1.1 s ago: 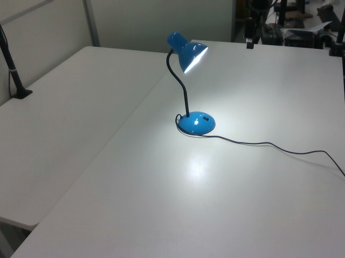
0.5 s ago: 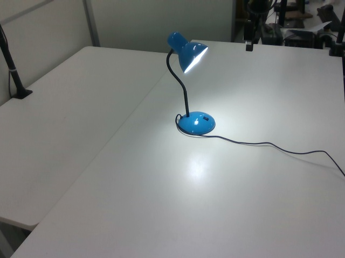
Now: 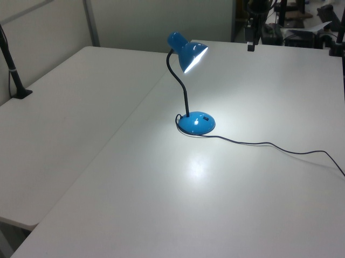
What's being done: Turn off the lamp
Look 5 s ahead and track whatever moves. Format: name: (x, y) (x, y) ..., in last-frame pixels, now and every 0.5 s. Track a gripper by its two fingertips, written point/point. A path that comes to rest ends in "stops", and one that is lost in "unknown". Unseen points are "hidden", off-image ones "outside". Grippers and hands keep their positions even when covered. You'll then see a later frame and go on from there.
gripper: (255, 44)/(251, 51) (253, 48)/(253, 48) (253, 49)/(252, 49) (244, 62)/(244, 62) (238, 82)/(238, 82) (225, 99)/(225, 99) (213, 114)/(213, 114) (209, 117)/(209, 117) (208, 119)/(208, 119) (209, 120)/(209, 120) (217, 122)/(217, 122)

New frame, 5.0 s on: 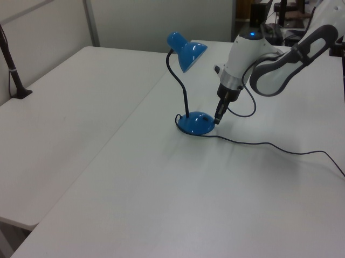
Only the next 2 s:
gripper: (216, 123)/(216, 123) (236, 98)/(236, 98) (246, 69)/(246, 70) (252, 47)/(248, 56) (254, 37)/(246, 49)

